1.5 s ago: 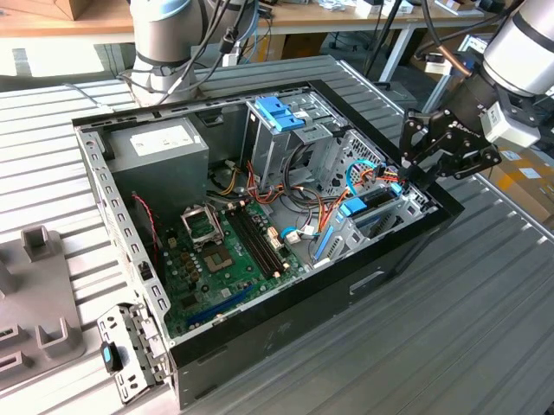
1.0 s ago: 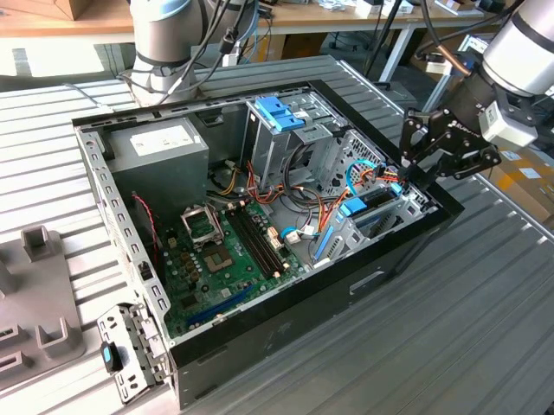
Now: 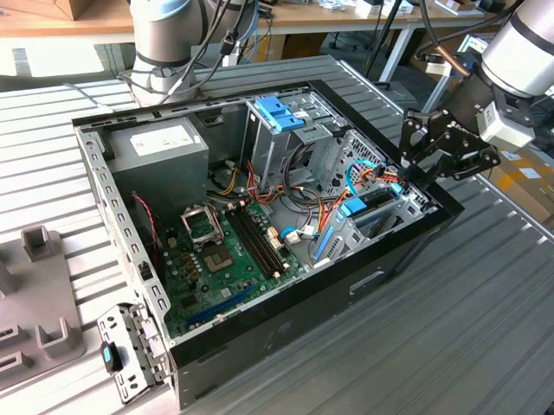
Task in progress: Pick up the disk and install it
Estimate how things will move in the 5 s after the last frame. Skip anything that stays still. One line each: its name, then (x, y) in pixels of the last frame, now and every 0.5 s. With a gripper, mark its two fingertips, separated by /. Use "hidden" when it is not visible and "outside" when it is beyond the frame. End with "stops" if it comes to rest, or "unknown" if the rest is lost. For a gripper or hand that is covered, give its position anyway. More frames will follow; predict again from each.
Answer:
gripper: (401, 176)/(421, 184) (401, 176)/(421, 184) (407, 179)/(414, 182) (408, 179)/(414, 182) (408, 179)/(414, 182) (408, 179)/(414, 181) (409, 176)/(415, 178) (410, 174)/(416, 176) stops

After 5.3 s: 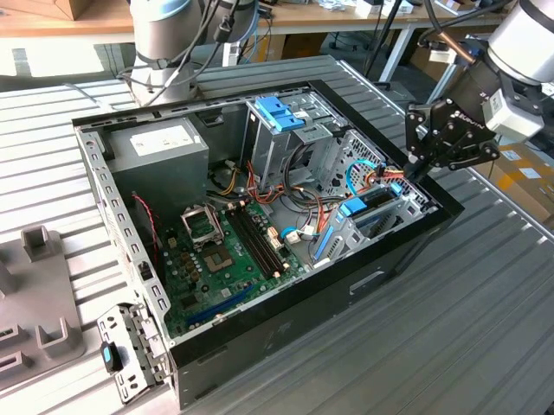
multicolored SATA power cable: (390, 173) (386, 175) (382, 177) (378, 178) (375, 180) (374, 180) (374, 180) (379, 188) (383, 193) stops
gripper: (409, 171)/(415, 174) (405, 173)/(411, 176) (401, 175)/(407, 178) (397, 176)/(403, 179) (393, 178)/(400, 181) (393, 178)/(399, 181) (393, 178)/(399, 181) (392, 178)/(400, 181) (390, 176)/(402, 182) (395, 179)/(397, 179) (396, 179)/(397, 180)

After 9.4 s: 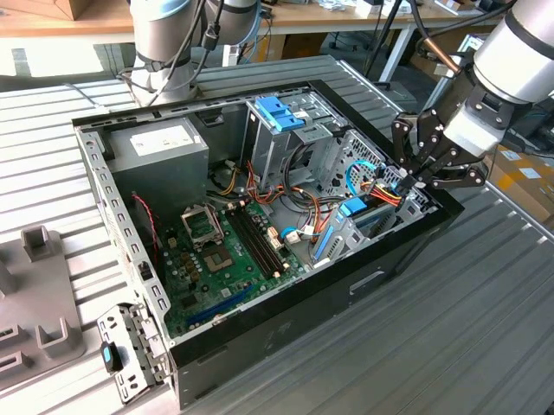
gripper: (402, 187)/(402, 188) (395, 183)/(409, 192) (393, 180)/(412, 194) (394, 182)/(414, 196) (396, 184)/(416, 198) (398, 187)/(418, 201) (400, 188)/(420, 202) (401, 189)/(421, 204) stops

